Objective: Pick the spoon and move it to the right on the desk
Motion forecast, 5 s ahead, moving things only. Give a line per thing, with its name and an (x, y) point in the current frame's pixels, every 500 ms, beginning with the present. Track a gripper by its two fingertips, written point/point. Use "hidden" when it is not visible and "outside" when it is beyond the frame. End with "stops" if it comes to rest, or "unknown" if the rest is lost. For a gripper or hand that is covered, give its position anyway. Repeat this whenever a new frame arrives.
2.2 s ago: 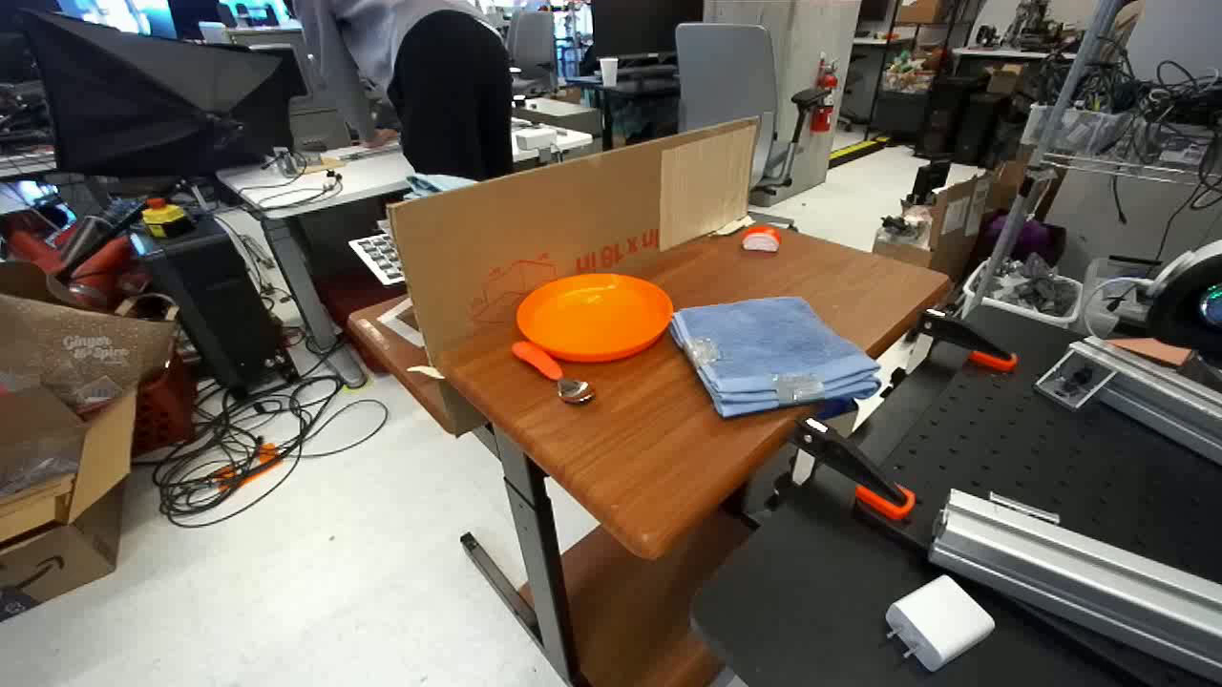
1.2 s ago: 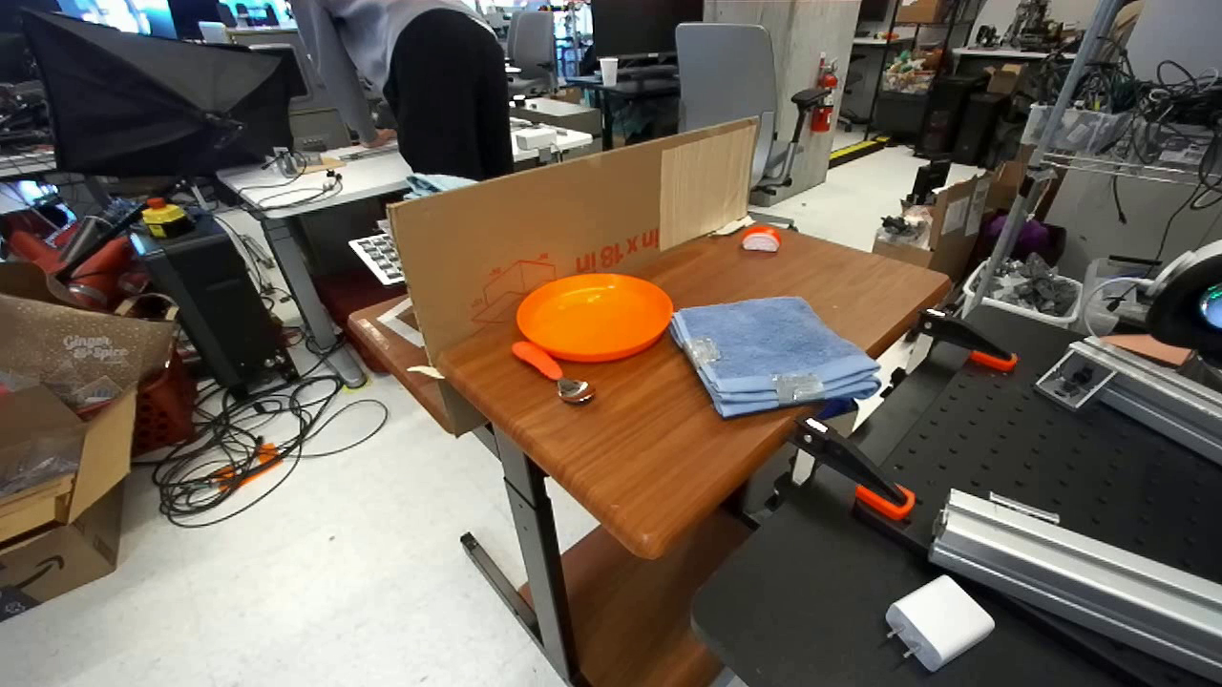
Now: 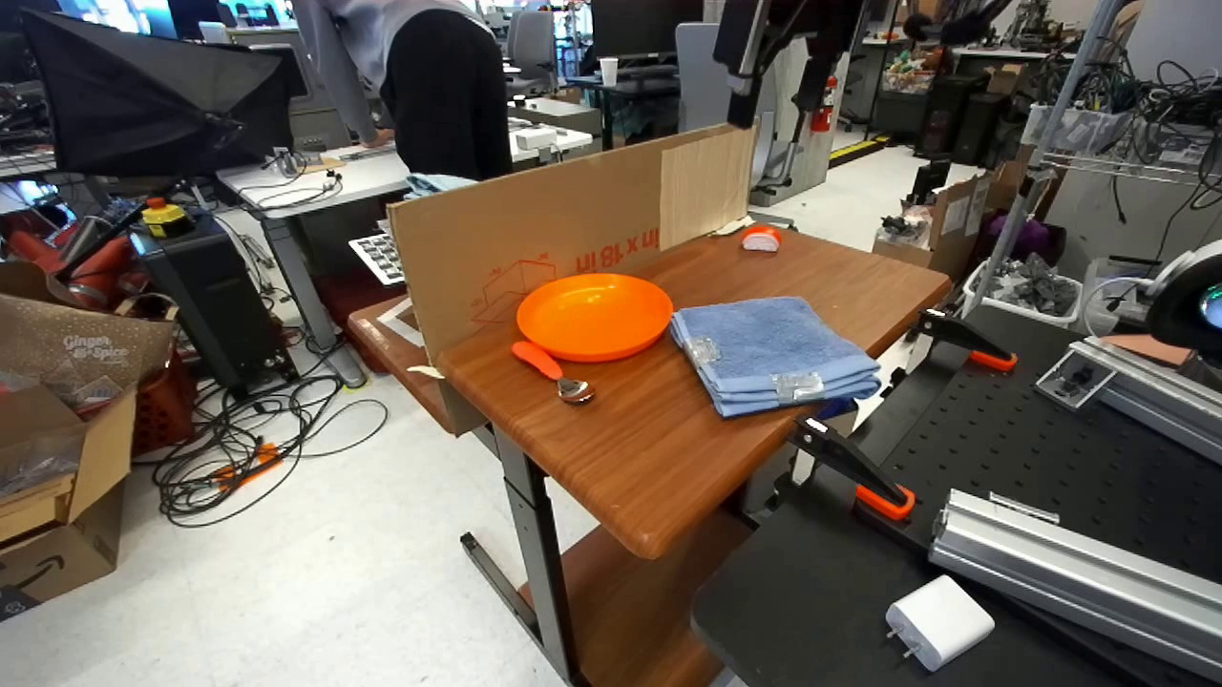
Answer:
gripper: (805, 107)/(743, 123) (755, 187)/(690, 211) (707, 255)/(639, 286) (663, 300)/(590, 333) (633, 334)/(558, 369) (609, 352)/(536, 388) (587, 364)/(513, 401) (575, 359)/(500, 395) (576, 362)/(502, 398) (567, 377)/(512, 405) (554, 384)/(537, 393)

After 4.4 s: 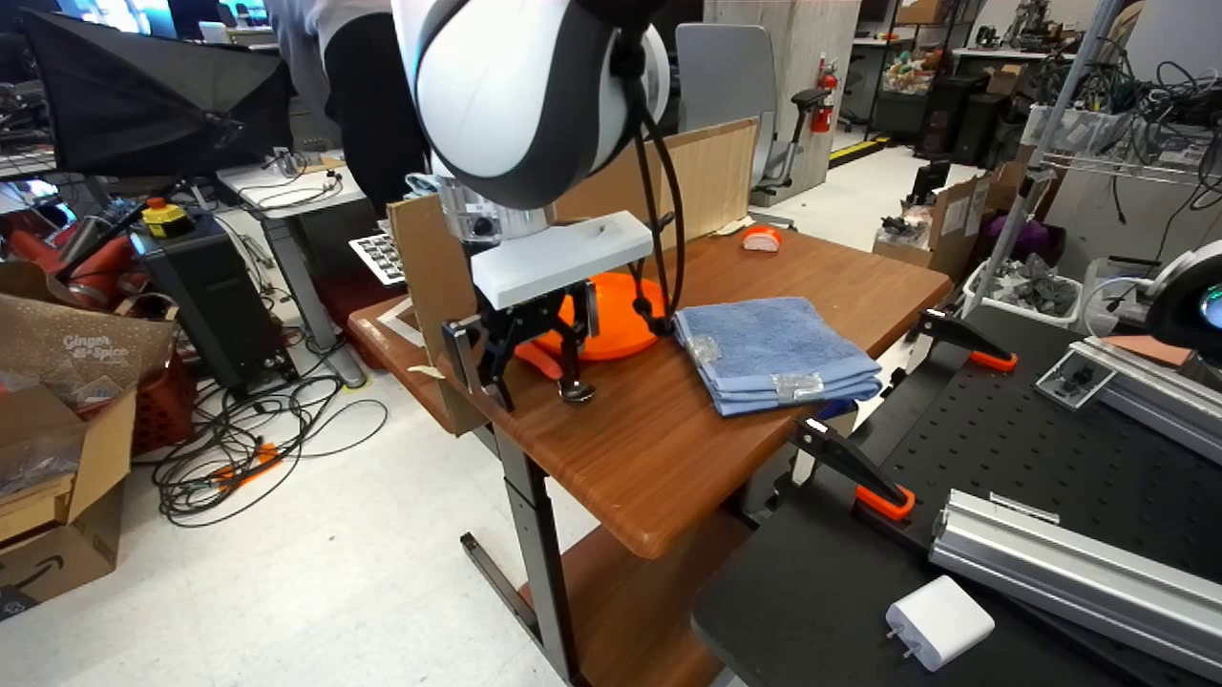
spoon with orange handle: (552, 372) (548, 369) (544, 367) (539, 358) (531, 323) (526, 284) (586, 209) (657, 180) (708, 190) (736, 206) (740, 244)
gripper: (572, 375)/(508, 408) (555, 383)/(534, 394) (548, 387)/(540, 391) (547, 388)/(539, 392) (527, 372)/(519, 376) (528, 302)/(519, 305) (588, 222)/(579, 223) (664, 194)/(656, 193) (706, 204)/(699, 203) (743, 225)/(736, 224) (741, 269)/(734, 268)

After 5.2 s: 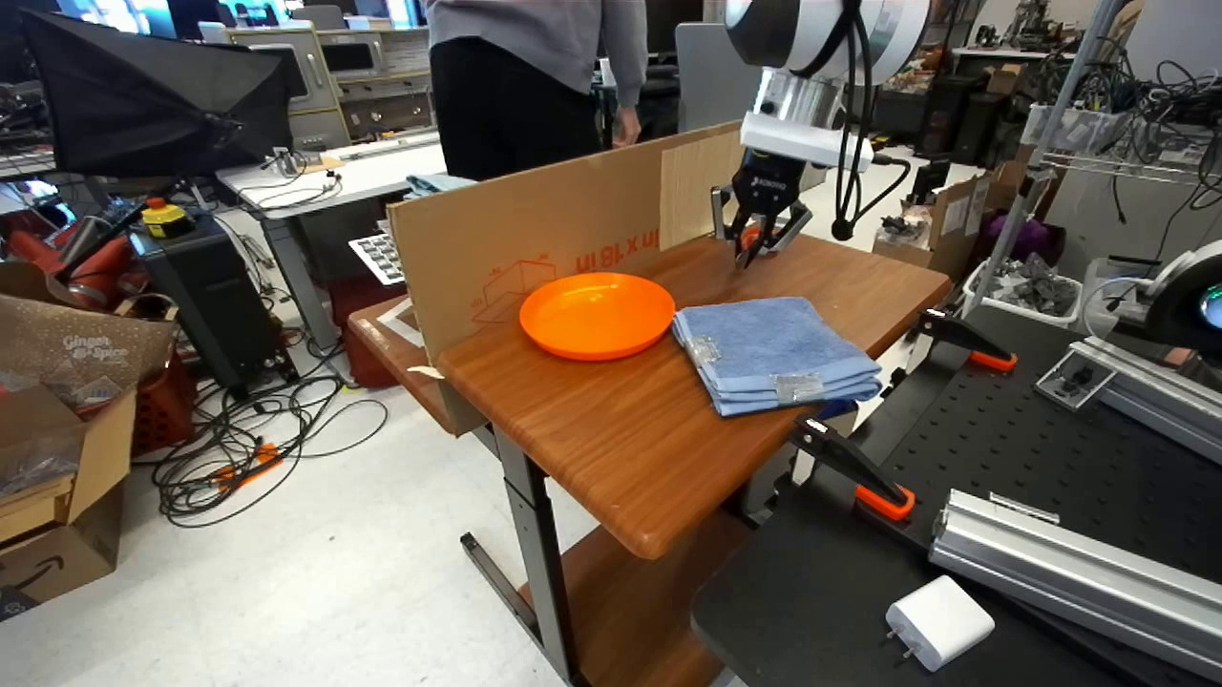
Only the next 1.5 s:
gripper: (744, 270)/(737, 269) (744, 278)/(737, 276) (758, 275)/(719, 268) (770, 271)/(710, 259)

